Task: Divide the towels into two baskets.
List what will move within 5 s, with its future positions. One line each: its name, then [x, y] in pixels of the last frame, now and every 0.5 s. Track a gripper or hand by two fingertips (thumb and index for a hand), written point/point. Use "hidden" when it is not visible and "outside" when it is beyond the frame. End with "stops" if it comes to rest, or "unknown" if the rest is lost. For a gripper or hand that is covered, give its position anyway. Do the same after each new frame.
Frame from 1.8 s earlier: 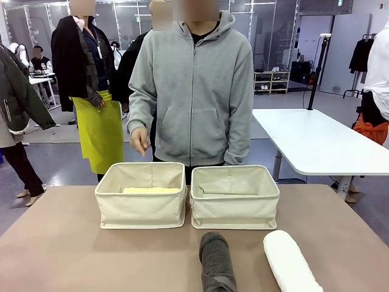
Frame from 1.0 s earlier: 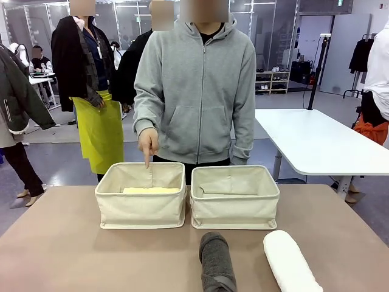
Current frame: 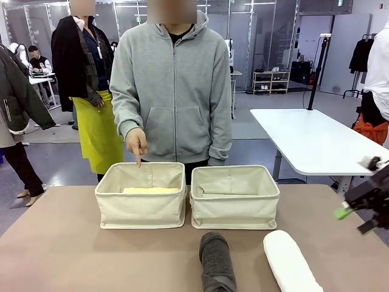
white rolled towel: [291, 265] [291, 265] [291, 265] [291, 265] [292, 266] [293, 266] [299, 261] [311, 255] [323, 249] [299, 232] [240, 187]
robot's right gripper: [361, 230]/[340, 215] [319, 236]/[293, 226] [308, 247]/[280, 241] [303, 257]/[274, 254] [295, 266]/[269, 266] [288, 269]/[274, 269] [289, 258]/[278, 259] [301, 250]/[296, 257] [301, 248]/[298, 257] [294, 243]/[292, 252] [222, 191]/[222, 199]

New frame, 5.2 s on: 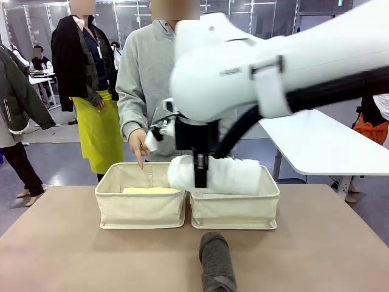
white rolled towel: [215, 175] [168, 164] [151, 172] [149, 177] [146, 182] [140, 186] stops
robot's right gripper: [199, 179]/[198, 187] [157, 165]/[156, 172] [138, 176]/[138, 183] [140, 175]/[139, 187] [139, 173]/[138, 189] [136, 169]/[135, 188] [137, 169]/[136, 188] [137, 168]/[136, 188] [137, 168]/[136, 188] [145, 153]/[139, 171] [157, 147]/[143, 156]

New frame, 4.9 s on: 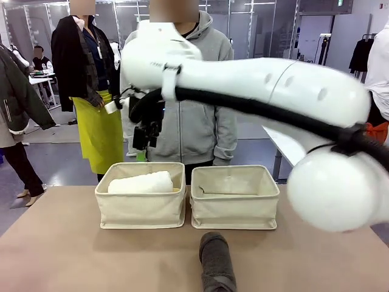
human hand on the right: outside outside outside outside outside outside outside [223, 165]/[229, 169] [223, 162]/[230, 170] [222, 156]/[232, 173] [219, 157]/[229, 173]
robot's right gripper: [153, 147]/[141, 159] [184, 155]/[170, 157] [241, 194]/[232, 192] [258, 216]/[251, 215] [258, 212]/[251, 211] [341, 218]/[347, 197] outside outside outside outside outside

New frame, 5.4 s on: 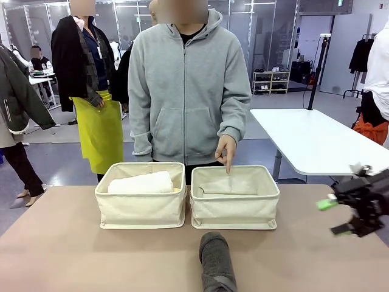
dark gray rolled towel: [217, 266] [217, 266] [217, 266] [217, 266] [215, 266] [212, 266] [213, 265] [230, 254] [253, 242] [254, 237] [239, 207]
robot's right gripper: [337, 235]/[325, 210] [273, 238]/[253, 217] [247, 260]/[222, 244] [237, 277]/[210, 264] [230, 281]/[203, 270] [218, 280]/[201, 275] [209, 278]/[207, 277] [227, 264]/[215, 266] [258, 245]/[254, 256] [259, 246]/[256, 257] [243, 203]/[241, 214]

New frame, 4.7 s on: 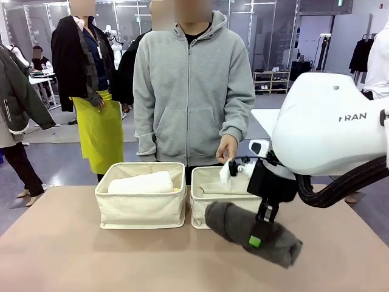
dark gray rolled towel: [253, 233] [229, 190] [231, 185] [232, 180] [233, 186] [233, 195] [233, 201] stops
robot's right gripper: [257, 237]/[254, 248] [234, 187]/[234, 198] [240, 167]/[244, 176] [237, 175]/[240, 182] [233, 185]/[238, 195] [233, 181]/[239, 194] [233, 176]/[239, 191] [232, 178]/[239, 192] [232, 178]/[239, 192] [244, 167]/[250, 181] [291, 178]/[293, 189]

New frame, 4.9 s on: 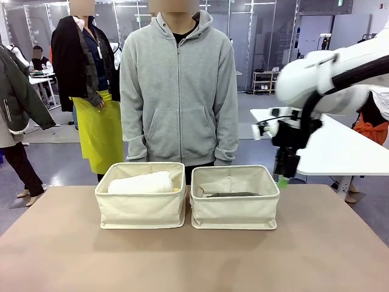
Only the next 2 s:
robot's right gripper: [280, 175]/[283, 187] [344, 191]/[350, 192] outside outside outside

